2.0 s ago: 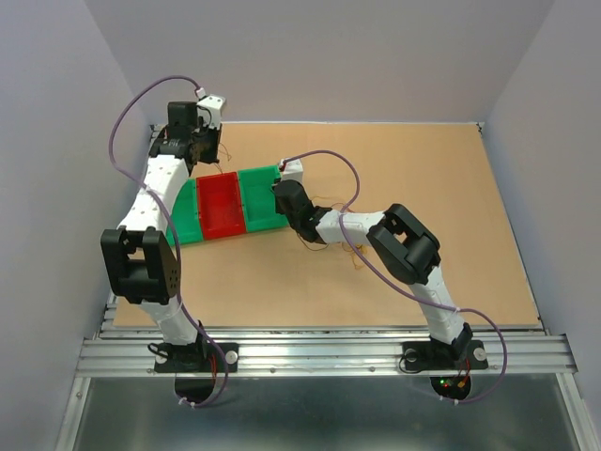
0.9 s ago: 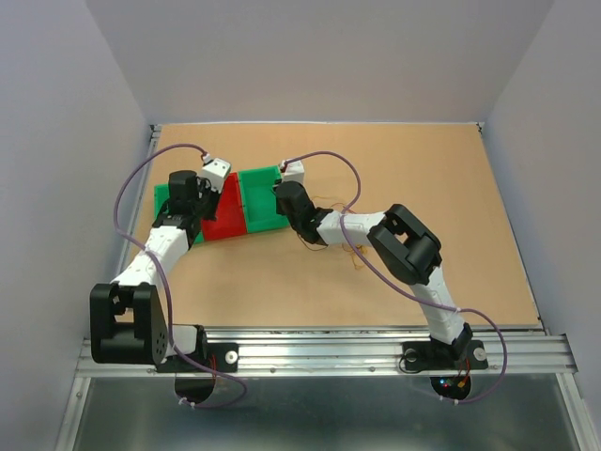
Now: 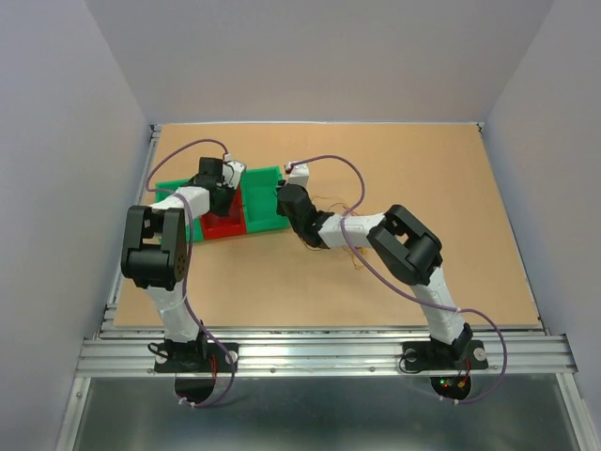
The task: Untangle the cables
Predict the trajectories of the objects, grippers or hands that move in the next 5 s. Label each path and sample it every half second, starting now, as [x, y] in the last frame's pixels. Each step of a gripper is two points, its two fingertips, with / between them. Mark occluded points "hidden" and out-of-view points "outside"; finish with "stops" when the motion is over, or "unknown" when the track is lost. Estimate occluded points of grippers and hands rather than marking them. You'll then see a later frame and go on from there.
thin reddish-brown cable: hidden hidden hidden [311, 212] [311, 212] [312, 212] [315, 212] [316, 212] [316, 189] [306, 187] [300, 191]
robot's left gripper: [224, 211]/[224, 211] [219, 203]/[220, 204] [211, 192]/[219, 194] [218, 168]/[242, 178] [283, 144]/[304, 159] [298, 180]/[311, 191] [298, 190]/[305, 197] [302, 200]/[302, 200] [305, 168]/[305, 168] [295, 159]/[295, 159] [283, 161]/[283, 161]
robot's right gripper: [276, 196]/[280, 195] [278, 199]/[281, 199] [276, 192]/[285, 191] [288, 188]/[303, 186] [321, 191]/[334, 189] [342, 193]/[354, 193] [354, 189]/[366, 190] [355, 190]/[366, 190] [334, 193]/[347, 189] [313, 206]/[328, 195] [306, 207]/[310, 203]

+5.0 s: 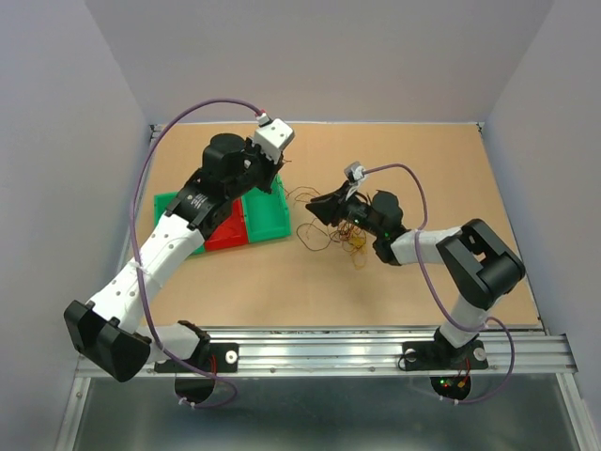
thin reddish-brown cable: [300, 192] [274, 199] [247, 207] [220, 216] [218, 218] [222, 219] [224, 223] [225, 225] hidden hidden hidden
robot's left gripper: [282, 162]/[282, 162] [242, 169]/[242, 169] [214, 183]/[214, 183] [207, 190]/[207, 190] [210, 196]/[210, 196] [215, 192]/[215, 192] [222, 206]/[222, 206] [208, 185]/[225, 190] [263, 165]/[286, 181] [318, 178]/[331, 196] [307, 177]/[322, 192]
robot's right gripper: [304, 206]/[308, 202] [269, 209]/[269, 209] [221, 209]/[221, 209] [217, 205]/[217, 205] [224, 210]/[231, 203] [238, 211]/[246, 203] [284, 191]/[294, 186] [317, 189]/[329, 187] [343, 195]/[359, 194] [363, 201]/[377, 201] [369, 202]/[383, 202]

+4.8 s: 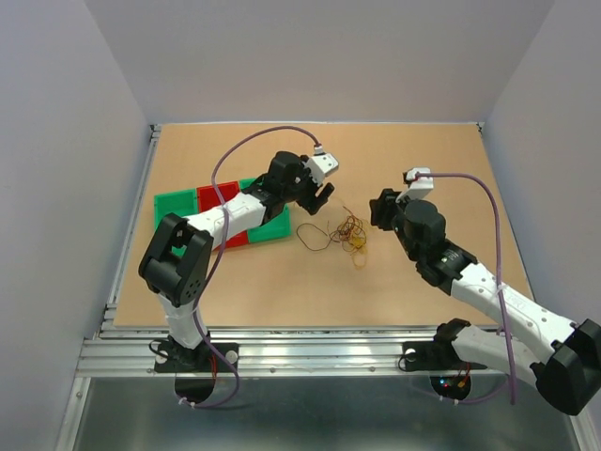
tangled bundle of thin cables: [342, 236] [342, 236] [342, 236] [342, 236] [341, 237] [340, 238] [330, 228] [320, 218] [332, 235] stops
thin yellow cable: [331, 205] [336, 207] [336, 204] [334, 198] [326, 194] [318, 190] [317, 182] [321, 175] [328, 180] [327, 179] [331, 175]
robot's left gripper: [313, 182]/[327, 200] [304, 192]/[314, 202] [306, 196]/[306, 196] [297, 172]/[297, 172] [281, 155]/[281, 155] [279, 154]/[279, 154] [279, 153]/[279, 153] [298, 166]/[298, 166] [295, 164]/[309, 180] [301, 170]/[314, 190] [332, 192]/[343, 209]
robot's right gripper: [371, 199]/[385, 199] [364, 209]/[378, 208] [363, 210]/[377, 209] [354, 200]/[366, 199] [327, 200]/[339, 196] [312, 192]/[322, 188] [314, 190]/[314, 190] [330, 147]/[330, 147] [327, 143]/[327, 143] [324, 145]/[324, 145] [339, 133]/[339, 133]

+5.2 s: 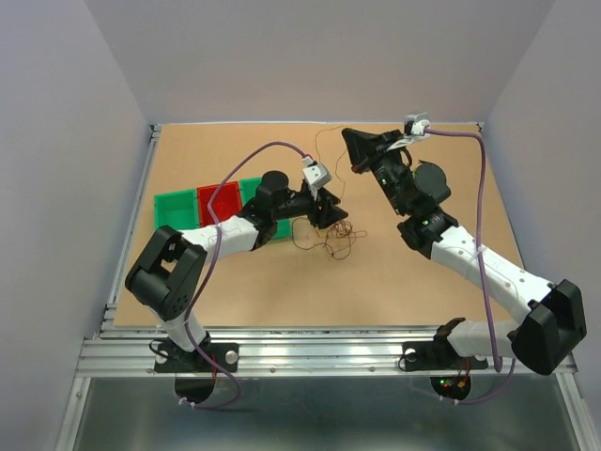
tangled bundle of thin cables: [332, 234] [332, 231] [330, 196] [325, 205] [322, 206] [320, 207] [322, 211] [337, 214] [351, 222] [353, 226] [353, 226]
thin yellow cable: [332, 172] [336, 172] [330, 173] [326, 176] [324, 178] [322, 181] [322, 156] [311, 130] [297, 144] [255, 176] [204, 207]
robot's left gripper: [340, 200]/[347, 212] [342, 202]/[342, 202] [338, 161]/[338, 161] [331, 167]/[331, 167] [329, 172]/[329, 172] [328, 172]/[328, 172] [332, 148]/[332, 148] [317, 91]/[317, 91] [305, 137]/[305, 137] [273, 149]/[273, 149] [211, 175]/[211, 175]
robot's right gripper: [343, 129]/[343, 129] [350, 134]/[350, 134] [346, 161]/[346, 161] [340, 165]/[358, 161] [337, 178]/[351, 172] [319, 197]/[328, 188] [315, 201]/[319, 196] [346, 204]/[346, 204] [356, 202]/[383, 196] stops

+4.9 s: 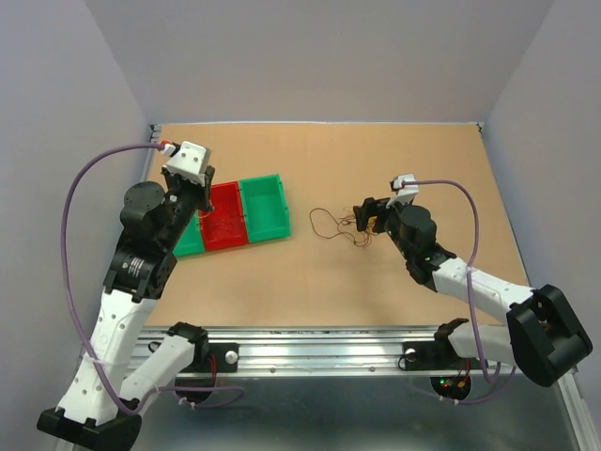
thin yellow cable: [204, 207] hidden hidden [190, 190] [187, 206] [184, 220] [179, 227] stops
robot's left gripper: [215, 167]/[215, 167] [197, 201]/[197, 201] [189, 209]/[189, 209] [195, 190]/[195, 190] [196, 184]/[196, 184] [192, 213]/[192, 213] [181, 227]/[181, 227] [179, 226]/[179, 226] [161, 205]/[173, 206] [162, 209]/[178, 211] [202, 186]/[228, 197]

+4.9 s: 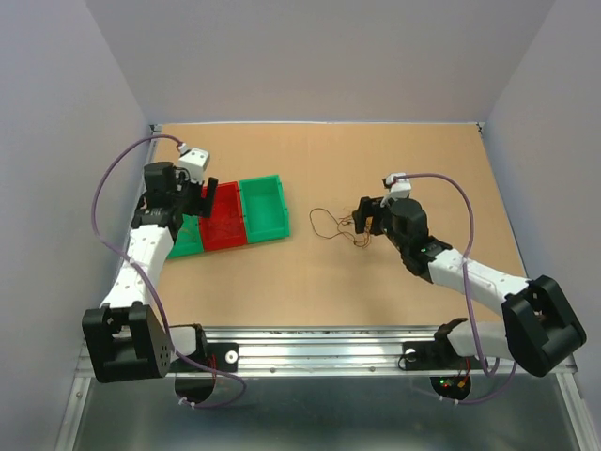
tangled bundle of thin cables: [353, 226] [355, 232] [356, 238] [358, 243] [355, 248] [352, 254] [348, 249] [340, 239] [336, 237] [343, 226] [364, 213]
robot's left gripper: [185, 192]/[212, 201] [281, 171]/[302, 189] [290, 186]/[310, 203] [296, 189]/[314, 210] [327, 212]/[336, 241] [352, 222]/[359, 242] [356, 223]/[356, 223] [343, 208]/[343, 208] [343, 210]/[343, 210] [329, 192]/[329, 192] [286, 165]/[286, 165]
robot's right gripper: [354, 212]/[378, 208] [393, 206]/[414, 211] [393, 213]/[393, 213] [381, 204]/[381, 204] [366, 210]/[366, 210] [353, 203]/[353, 203] [354, 197]/[358, 193] [352, 210]/[365, 200] [338, 230]/[347, 216] [341, 210]/[341, 210] [394, 197]/[394, 197]

